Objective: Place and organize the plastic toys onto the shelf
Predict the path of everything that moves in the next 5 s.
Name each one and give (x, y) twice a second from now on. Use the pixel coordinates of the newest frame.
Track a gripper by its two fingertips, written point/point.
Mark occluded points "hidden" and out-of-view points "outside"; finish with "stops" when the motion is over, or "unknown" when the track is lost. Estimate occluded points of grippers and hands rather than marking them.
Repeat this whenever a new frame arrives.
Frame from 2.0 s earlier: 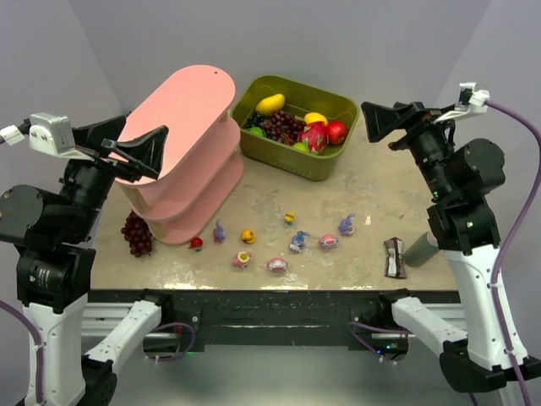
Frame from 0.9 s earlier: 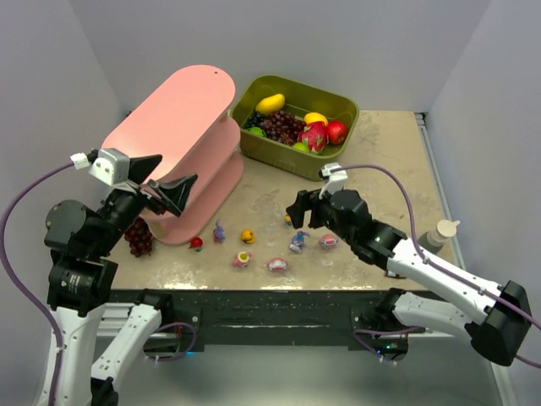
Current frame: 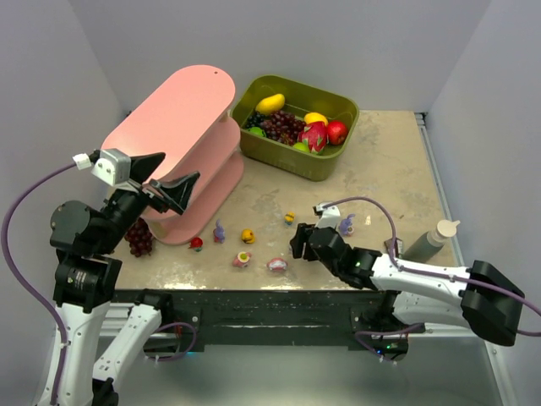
blue-purple bunny toy: hidden hidden hidden hidden (297, 223) (282, 208) (265, 192) (248, 176) (247, 177) (239, 177) (236, 180)
robot's left gripper: (164, 154)/(197, 171) (164, 154)/(196, 171) (162, 155)/(194, 171) (160, 156)/(193, 172) (156, 161)/(190, 177) (158, 161)/(192, 175) (152, 162)/(187, 173) (145, 166)/(181, 177) (142, 167)/(178, 175) stops
robot's right gripper: (291, 242)/(309, 240) (288, 237)/(304, 237) (290, 240)/(302, 240) (292, 239)/(302, 239) (292, 229)/(303, 228) (282, 201)/(293, 197) (250, 188)/(261, 180) (242, 179)/(251, 171) (242, 183)/(249, 175) (235, 181)/(240, 173) (232, 183)/(238, 175)

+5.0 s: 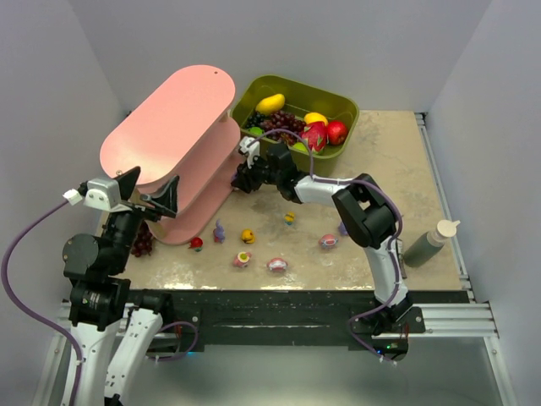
blue-purple bunny toy: (236, 180) (233, 175) (231, 173) stops
robot's right gripper: (232, 183)/(238, 175) (231, 178)/(236, 171) (228, 176)/(233, 169) (227, 176)/(232, 169) (227, 174)/(232, 168) (226, 174)/(234, 166) (226, 174)/(234, 166) (228, 180)/(237, 170) (233, 173)/(244, 162) (226, 218)/(234, 197) (227, 241)/(232, 219)

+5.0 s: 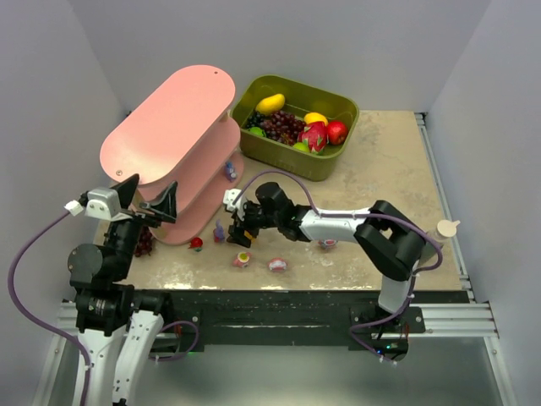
slim purple toy with pink base: (219, 232) (219, 232) (219, 232) (218, 230) (218, 222) (217, 209) (216, 197) (216, 195) (216, 194) (214, 194) hidden
robot's right gripper: (227, 240)/(231, 219) (222, 237)/(225, 216) (219, 239)/(221, 219) (216, 236)/(218, 222) (215, 231)/(217, 222) (214, 210)/(219, 201) (214, 198)/(221, 191) (214, 195)/(221, 188) (214, 195)/(221, 189) (212, 195)/(219, 189) (209, 195)/(217, 190)

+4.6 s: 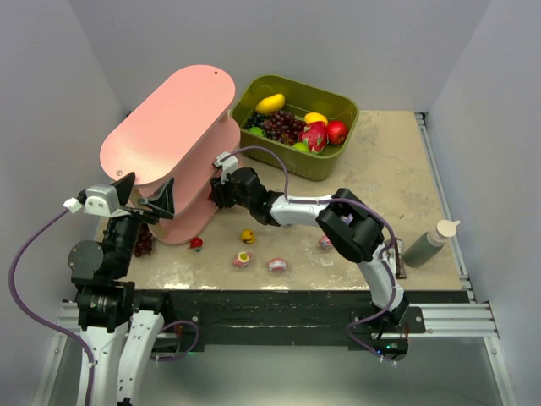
round purple bunny toy: (347, 225) (347, 225) (347, 225) (347, 225) hidden hidden hidden hidden hidden (297, 208) (249, 218)
robot's left gripper: (133, 173)/(169, 177) (133, 173)/(169, 177) (132, 173)/(168, 177) (132, 173)/(168, 177) (132, 173)/(168, 177) (141, 169)/(176, 176) (147, 166)/(182, 176) (147, 167)/(181, 177) (146, 168)/(180, 178) (133, 169)/(169, 173) (112, 174)/(147, 168)
robot's right gripper: (211, 195)/(218, 190) (209, 196)/(217, 190) (206, 197)/(219, 186) (209, 204)/(227, 188) (231, 186)/(255, 172) (318, 200)/(343, 204) (335, 210)/(354, 216) (344, 216)/(348, 218) (345, 209)/(346, 209) (295, 202)/(296, 202) (237, 218)/(237, 218)

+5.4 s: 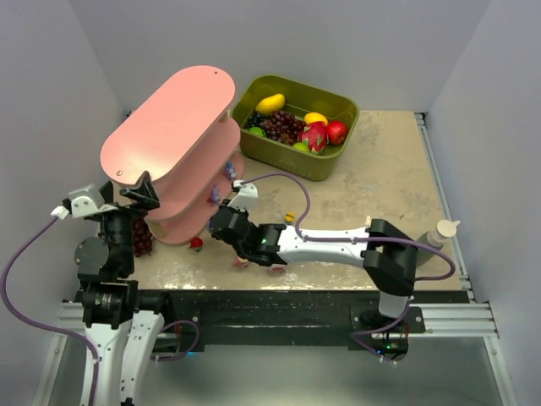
round purple bunny toy: (213, 225) (202, 224) (192, 222) hidden hidden hidden hidden hidden hidden hidden (188, 223)
robot's left gripper: (110, 182)/(144, 172) (114, 182)/(149, 177) (102, 187)/(140, 183) (98, 188)/(135, 183) (95, 189)/(132, 182) (93, 190)/(130, 182) (92, 190)/(129, 182) (92, 191)/(129, 183) (91, 192)/(127, 182) (91, 192)/(127, 182) (107, 183)/(143, 177)
robot's right gripper: (213, 218)/(214, 218) (201, 217)/(201, 217) (191, 216)/(191, 216) (189, 219)/(190, 219) (186, 218)/(186, 218) (185, 218)/(186, 218) (184, 218)/(187, 218) (183, 219)/(190, 220) (178, 220)/(188, 221) (178, 217)/(189, 217) (237, 215)/(267, 216)

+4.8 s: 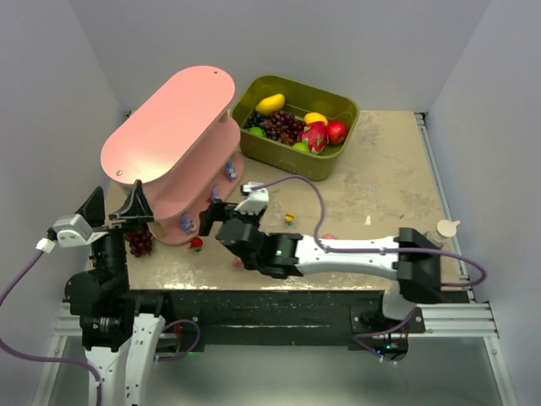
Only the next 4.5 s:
robot's left gripper: (100, 187)/(136, 180) (115, 178)/(151, 174) (120, 189)/(155, 186) (124, 197)/(158, 194) (122, 198)/(157, 195) (121, 198)/(156, 195) (120, 199)/(154, 195) (120, 199)/(154, 195) (113, 196)/(148, 191) (111, 195)/(146, 188)
robot's right gripper: (202, 212)/(233, 214) (280, 222)/(309, 222) (276, 254)/(304, 249) (264, 270)/(292, 261) (262, 267)/(288, 261) (263, 266)/(286, 263) (268, 265)/(288, 264) (266, 259)/(286, 257) (238, 234)/(259, 226) (186, 210)/(205, 195)

